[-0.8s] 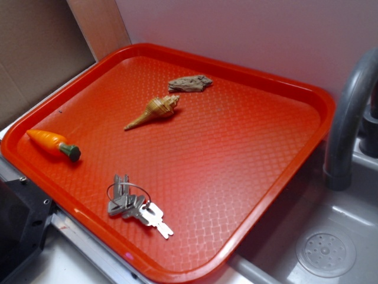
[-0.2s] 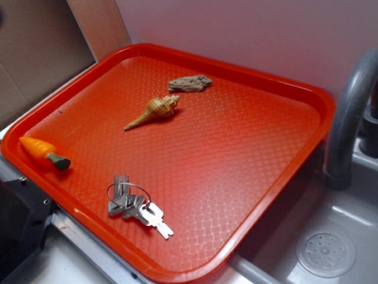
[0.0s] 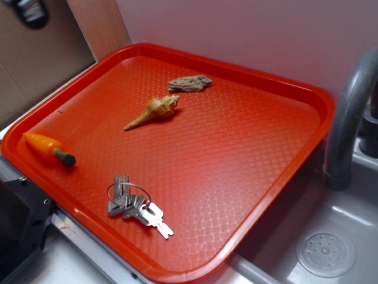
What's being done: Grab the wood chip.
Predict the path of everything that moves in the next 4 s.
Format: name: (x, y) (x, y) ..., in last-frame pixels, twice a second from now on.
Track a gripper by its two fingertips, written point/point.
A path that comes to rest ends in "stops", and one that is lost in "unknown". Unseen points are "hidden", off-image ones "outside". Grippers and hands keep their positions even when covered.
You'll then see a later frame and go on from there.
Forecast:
brown wood chip: (190, 84) (190, 84) (190, 84) (190, 84) (190, 84) (190, 84) (190, 82) (173, 64) (157, 46)
tan spiral seashell: (156, 111) (156, 111) (156, 111) (156, 111) (156, 111) (156, 117) (155, 121) stops
robot's right gripper: outside/(44, 10) (107, 4)/(115, 24) (152, 39)/(151, 64) (154, 47)/(154, 70) (155, 46)/(155, 70) (174, 72)/(178, 93) (182, 72)/(186, 91) (177, 76)/(179, 89) (143, 31)/(148, 47)

